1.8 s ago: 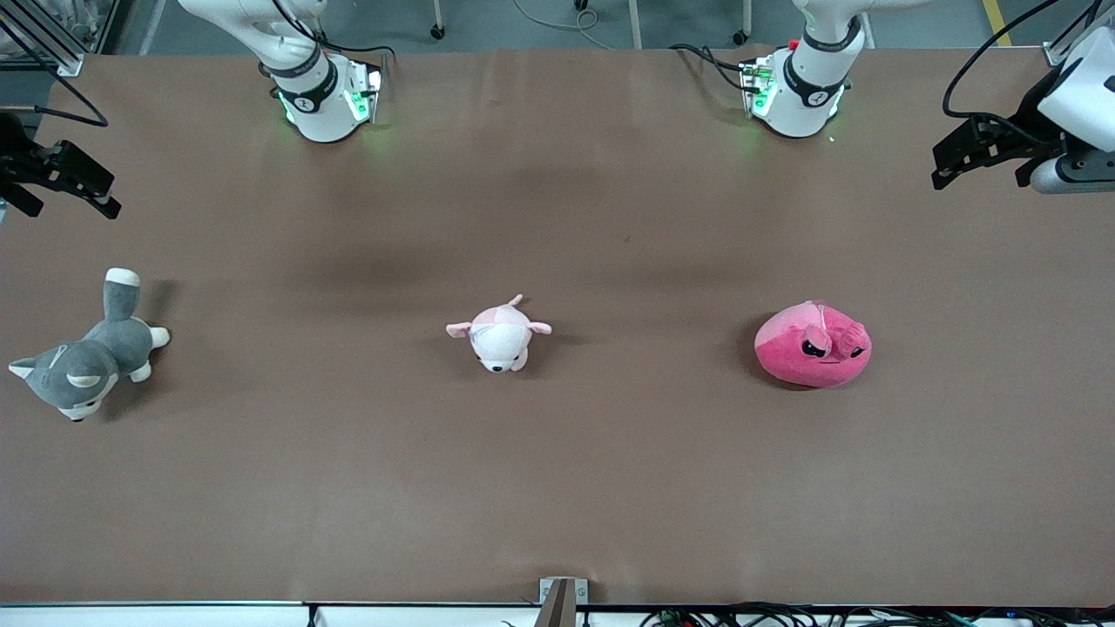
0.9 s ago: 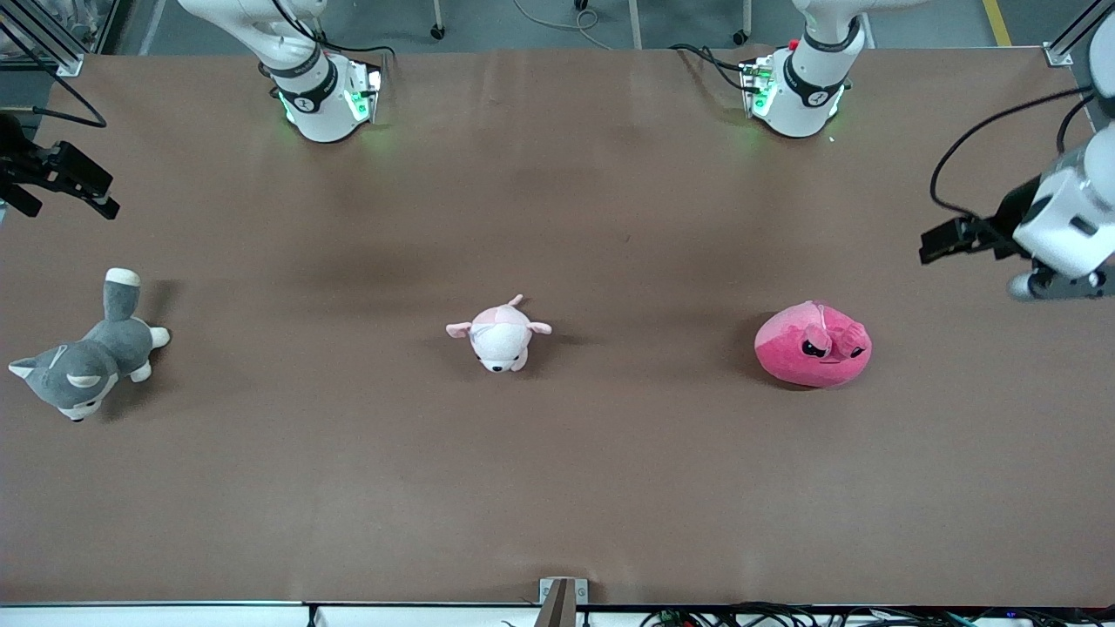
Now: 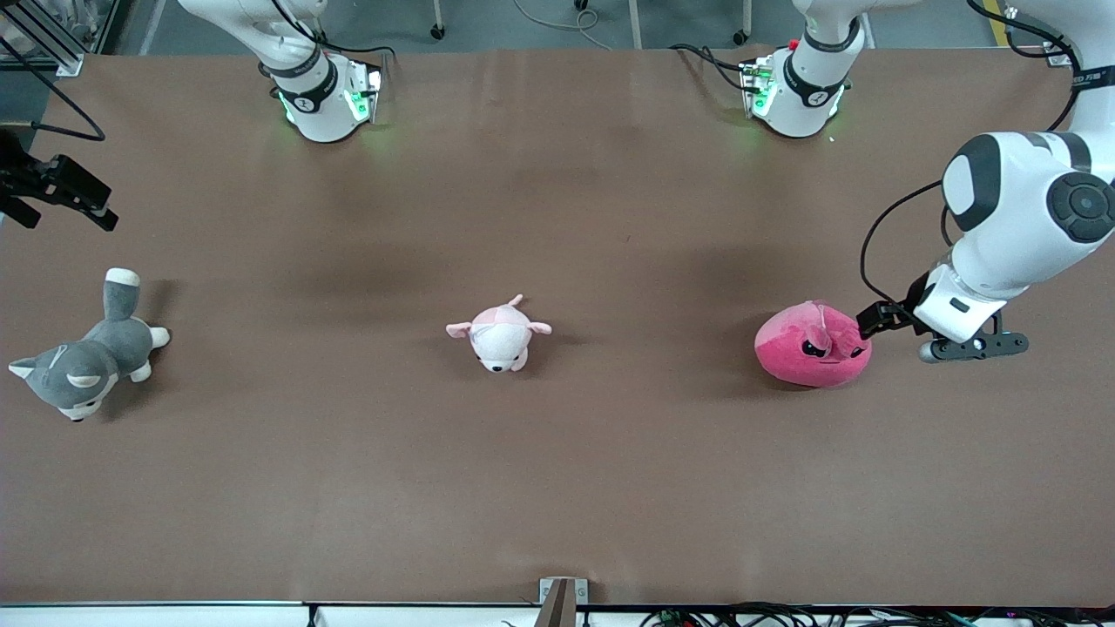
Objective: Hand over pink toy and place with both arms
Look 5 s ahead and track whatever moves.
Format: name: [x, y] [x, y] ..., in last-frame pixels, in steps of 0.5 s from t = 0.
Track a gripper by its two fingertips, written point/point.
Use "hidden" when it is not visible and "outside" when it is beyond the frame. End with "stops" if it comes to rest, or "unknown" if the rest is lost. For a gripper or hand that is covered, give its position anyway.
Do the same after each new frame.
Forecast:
round bright pink plush toy: [812, 345] [813, 345] [814, 345] [806, 341] [764, 320] [649, 263] [525, 223] [422, 203] [405, 209] [388, 214] [389, 216]
robot's left gripper: [866, 335]/[916, 330] [851, 341]/[893, 336] [852, 345]/[876, 342] [856, 349]/[861, 348] [808, 312]/[814, 312] [679, 233]/[685, 233] [542, 184]/[548, 184] [423, 164]/[429, 165] [387, 171]/[393, 172] [388, 182]/[393, 182] [387, 182]/[393, 183]
robot's right gripper: [40, 222]/[111, 225] [29, 230]/[102, 233] [36, 236]/[108, 238] [40, 239]/[111, 241] [39, 239]/[111, 242] [37, 241]/[108, 244] [50, 252]/[120, 254] [98, 258]/[162, 257] [184, 220]/[231, 203] [254, 182]/[296, 165] [281, 172]/[323, 155]

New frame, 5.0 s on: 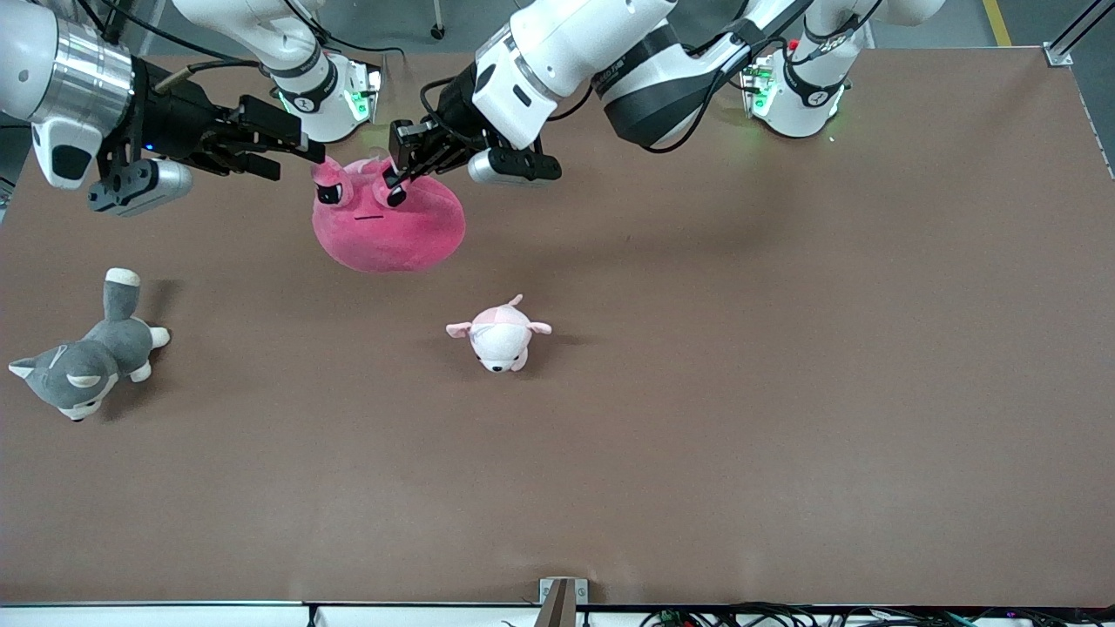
round bright pink plush toy: [388, 216] [390, 219] [390, 219] [383, 221] [375, 223] [310, 280] [256, 339] [253, 358] [256, 364] stops
robot's left gripper: [387, 182]/[393, 183] [388, 186]/[394, 186] [388, 186]/[394, 186] [389, 190]/[395, 190] [385, 200]/[416, 201] [475, 293]/[523, 280] [624, 373]/[664, 345] [739, 383]/[789, 357] [822, 379]/[881, 361] [935, 337]/[1006, 330] [976, 284]/[1054, 279]
robot's right gripper: [281, 171]/[323, 155] [298, 179]/[344, 163] [318, 194]/[353, 183] [341, 180]/[349, 177] [338, 180]/[344, 178] [272, 239]/[276, 237] [215, 315]/[220, 313] [203, 338]/[207, 336] [214, 345]/[217, 342] [216, 345]/[219, 343] [212, 357]/[222, 348]

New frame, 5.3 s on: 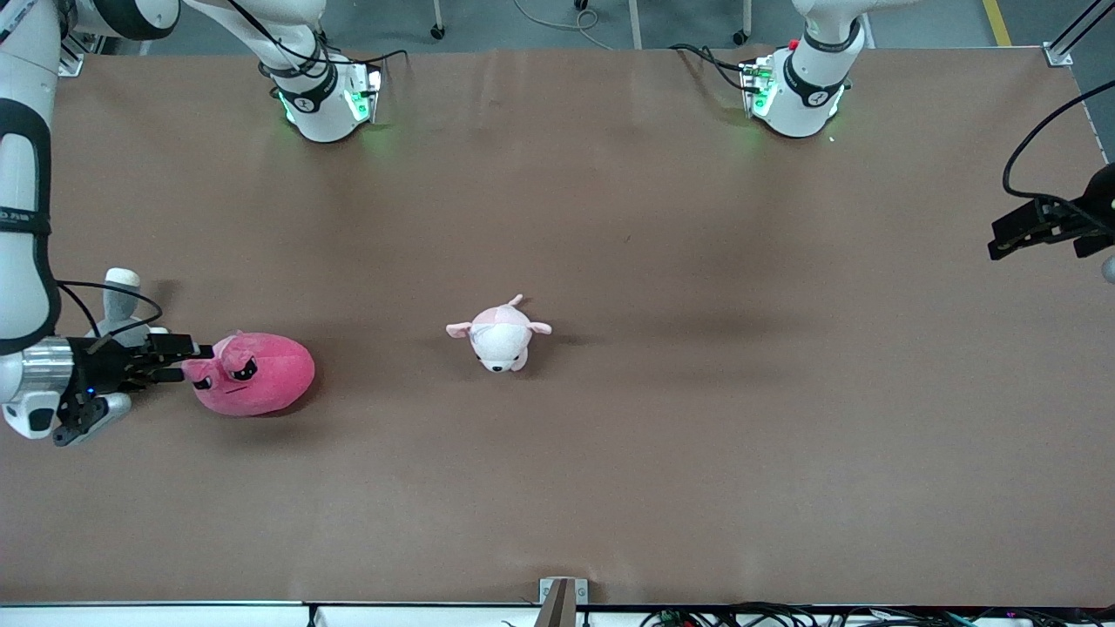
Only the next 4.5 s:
robot's left gripper: [995, 254]/[1074, 251] [1010, 226]/[1089, 225] [986, 210]/[1064, 211] [959, 207]/[1034, 212] [954, 208]/[1028, 213] stops
robot's right gripper: [184, 373]/[211, 352] [109, 374]/[152, 346] [58, 320]/[114, 304] [24, 324]/[99, 314] [12, 318]/[91, 317] outside/[71, 297] outside/[66, 277] [16, 253]/[91, 255] [26, 241]/[100, 242] [29, 241]/[103, 242]

